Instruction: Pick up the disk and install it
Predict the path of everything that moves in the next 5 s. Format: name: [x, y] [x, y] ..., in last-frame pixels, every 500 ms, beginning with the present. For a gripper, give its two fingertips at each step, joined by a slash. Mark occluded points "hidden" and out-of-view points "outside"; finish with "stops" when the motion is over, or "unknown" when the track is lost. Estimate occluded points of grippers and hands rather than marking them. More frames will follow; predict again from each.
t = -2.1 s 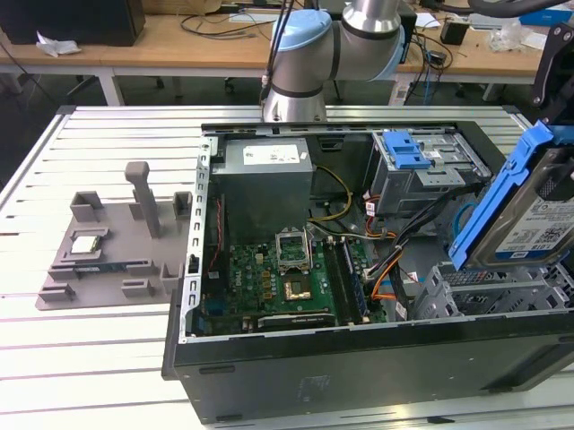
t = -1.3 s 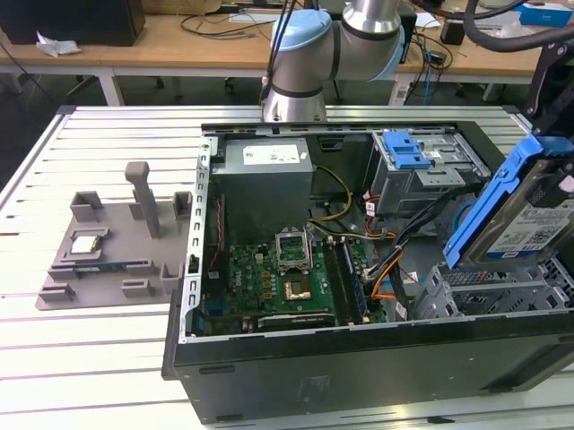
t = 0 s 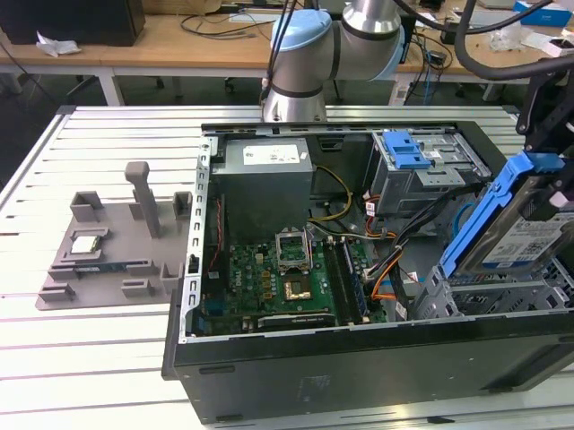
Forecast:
hard disk in blue caddy: [521, 221] [517, 229] [513, 235] [510, 239] [506, 245] [502, 251] [500, 254] [485, 276] [476, 289] stops
black robot gripper: [534, 219]/[529, 210] [527, 228]/[523, 219] [523, 235]/[518, 226] [519, 240]/[515, 231] [515, 246]/[511, 237] [510, 252]/[506, 243] [508, 255]/[503, 246] [506, 259]/[491, 239] [504, 258]/[485, 236] [499, 252]/[489, 239] [497, 246]/[494, 241]

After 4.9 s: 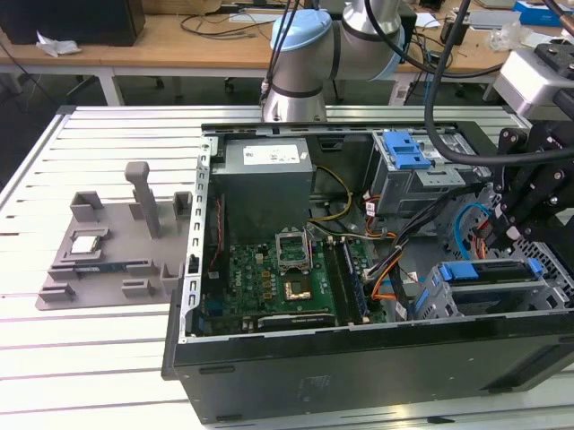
black robot gripper: [496, 247]/[492, 242] [503, 243]/[499, 238] [509, 237]/[505, 233] [514, 230]/[510, 226] [514, 221]/[510, 217] [509, 209]/[505, 205] [512, 213]/[502, 202] [511, 219]/[498, 203] [504, 227]/[492, 212] [501, 225]/[496, 218] [502, 228]/[499, 223]

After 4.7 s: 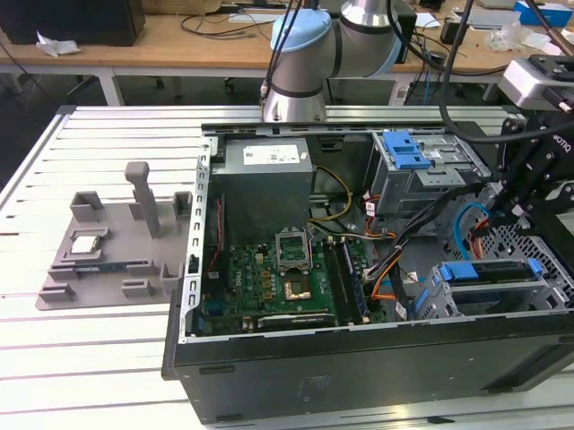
red and orange power cable: [479, 236] [479, 238] [483, 241] [490, 246] [492, 248] stops
black robot gripper: [500, 225]/[497, 220] [503, 229]/[500, 225] [509, 239]/[505, 235] [515, 253]/[512, 248] [516, 259]/[513, 255] [514, 263]/[510, 259] [513, 265]/[509, 260] [512, 266]/[508, 261] [511, 269]/[506, 262] [522, 255]/[514, 245] [530, 245]/[522, 235]

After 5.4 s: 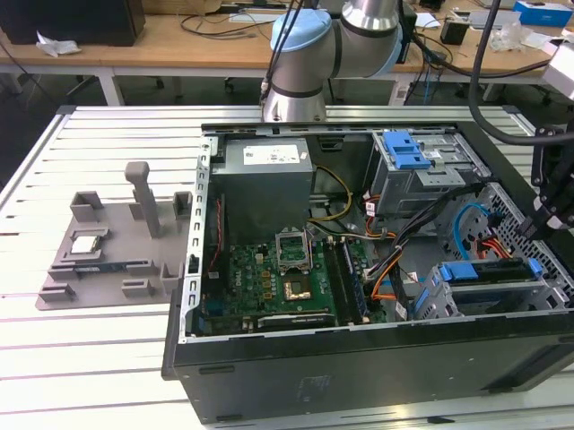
blue SATA data cable: [468, 224] [468, 224] [468, 224] [468, 224] [468, 224] [468, 223] [467, 223] [468, 227] [469, 230] [470, 234] [472, 238]
black robot gripper: [537, 238]/[528, 228] [539, 240]/[527, 227] [540, 242]/[525, 225] [535, 241]/[520, 224] [521, 234]/[509, 221] [507, 227]/[498, 219] [492, 220]/[488, 216] [493, 230]/[489, 226] [495, 240]/[490, 236] [496, 250]/[492, 245] [497, 260]/[493, 255]

